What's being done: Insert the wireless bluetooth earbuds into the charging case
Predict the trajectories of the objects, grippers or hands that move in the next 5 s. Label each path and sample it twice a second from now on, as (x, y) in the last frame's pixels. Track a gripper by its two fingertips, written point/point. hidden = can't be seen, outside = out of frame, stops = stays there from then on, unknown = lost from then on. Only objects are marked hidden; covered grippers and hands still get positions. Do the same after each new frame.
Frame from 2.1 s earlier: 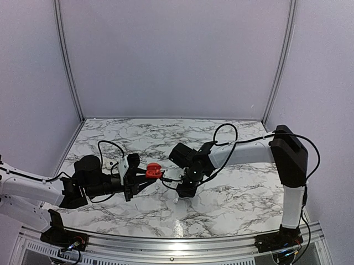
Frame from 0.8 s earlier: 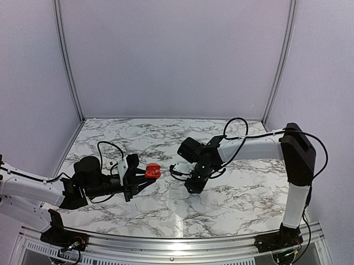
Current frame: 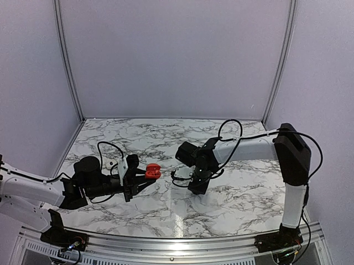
red round charging case: (153, 171) (153, 172) (153, 172) (153, 172) (153, 172) (153, 172) (153, 172) (153, 171) (152, 168) (153, 162) (151, 150)
small red earbud: hidden hidden (207, 179) (207, 179) (207, 179) (207, 179) (207, 179) hidden hidden (186, 132) (168, 130)
robot's left gripper: (152, 175)/(154, 179) (152, 175)/(154, 179) (152, 175)/(154, 179) (152, 175)/(154, 179) (152, 175)/(154, 179) (153, 175)/(154, 179) (153, 175)/(154, 179) (153, 175)/(154, 179) (152, 171)/(154, 176) (154, 165)/(156, 170) (152, 152)/(155, 156)
robot's right gripper: (196, 193)/(198, 185) (200, 184)/(203, 179) (201, 177)/(204, 172) (201, 177)/(205, 172) (202, 178)/(205, 174) (203, 178)/(205, 175) (204, 179)/(207, 175) (205, 179)/(207, 177) (198, 159)/(200, 157) (186, 126)/(188, 124) (166, 131)/(168, 128)

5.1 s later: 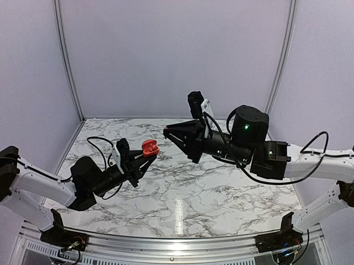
red round charging case: (150, 148) (148, 143) (148, 142) (147, 141) (148, 142) (149, 143) (149, 144) (149, 143) (149, 142) (151, 143) (154, 145)
small red earbud: (165, 129) (157, 135) (151, 139) (149, 142) (150, 139) (150, 138) (150, 140) (150, 141) (150, 143) stops
robot's left gripper: (152, 151)/(155, 155) (150, 146)/(154, 150) (151, 146)/(154, 150) (151, 145)/(154, 148) (151, 146)/(155, 149) (153, 147)/(156, 150) (153, 147)/(156, 150) (153, 146)/(156, 150) (152, 146)/(155, 149) (153, 145)/(157, 149) (157, 150)/(160, 153)
robot's right gripper: (164, 131)/(167, 129) (156, 137)/(158, 135) (151, 139)/(154, 137) (149, 142)/(152, 140) (150, 139)/(152, 138) (150, 138)/(153, 136) (150, 140)/(152, 139) (151, 140)/(154, 139) (152, 142)/(157, 140) stops

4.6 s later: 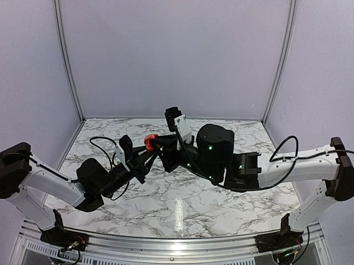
red round charging case: (152, 143) (154, 146) (154, 146) (154, 146) (154, 145) (154, 146) (155, 146) (156, 146) (162, 151) (172, 159) (176, 164)
small red earbud: (150, 142) (153, 145) (156, 143) (156, 145) (156, 147) (156, 148) (157, 148) (158, 147) (164, 153) (172, 162) (176, 167)
robot's left gripper: (155, 146)/(158, 150) (157, 150)/(160, 153) (156, 149)/(160, 153) (157, 148)/(160, 152) (156, 148)/(160, 152) (156, 149)/(160, 153) (156, 149)/(160, 152) (157, 149)/(161, 153) (162, 154)/(165, 158) (173, 164)/(174, 168) (178, 172)/(178, 176)
robot's right gripper: (152, 140)/(155, 139) (153, 143)/(156, 141) (158, 143)/(160, 141) (158, 143)/(160, 142) (158, 145)/(160, 144) (157, 148)/(162, 146) (155, 148)/(164, 144) (165, 147)/(174, 142) (174, 148)/(179, 142) (178, 162)/(183, 149) (181, 170)/(188, 143)

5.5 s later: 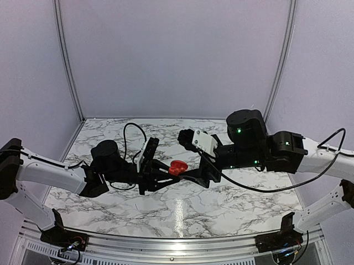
red round charging case: (178, 168) (178, 169) (179, 171) (179, 171) (180, 175) (180, 174) (179, 172) (178, 171) (172, 162) (170, 159) (171, 159)
robot's left gripper: (178, 174)/(178, 178) (179, 174)/(179, 179) (179, 176)/(179, 181) (179, 176)/(180, 180) (180, 180)/(181, 185) (180, 179)/(180, 183) (179, 177)/(180, 181) (179, 176)/(179, 180) (175, 171)/(175, 176) (170, 160)/(171, 164) (172, 162)/(173, 166)
robot's right gripper: (179, 175)/(186, 148) (177, 174)/(185, 149) (175, 173)/(183, 149) (174, 174)/(182, 151) (171, 178)/(178, 156) (180, 171)/(184, 150) (181, 181)/(181, 162) (179, 181)/(179, 166) (179, 178)/(178, 165) (184, 170)/(184, 159) (177, 173)/(177, 167)

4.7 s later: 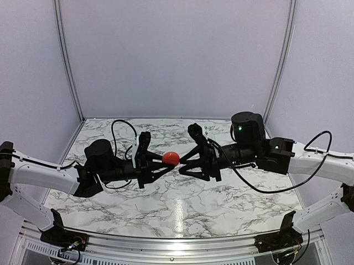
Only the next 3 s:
red round charging case: (171, 160) (170, 159) (171, 160) (171, 161) (158, 155) (147, 160) (147, 164)
robot's left gripper: (172, 162)/(173, 166) (172, 161)/(173, 165) (172, 163)/(173, 167) (174, 167)/(174, 171) (154, 151)/(156, 152) (147, 165)/(150, 165) (139, 165)/(150, 162)
robot's right gripper: (180, 171)/(180, 162) (176, 176)/(176, 171) (182, 161)/(182, 155) (173, 159)/(174, 155) (193, 148)/(198, 138) (195, 154)/(200, 145) (198, 154)/(208, 143)

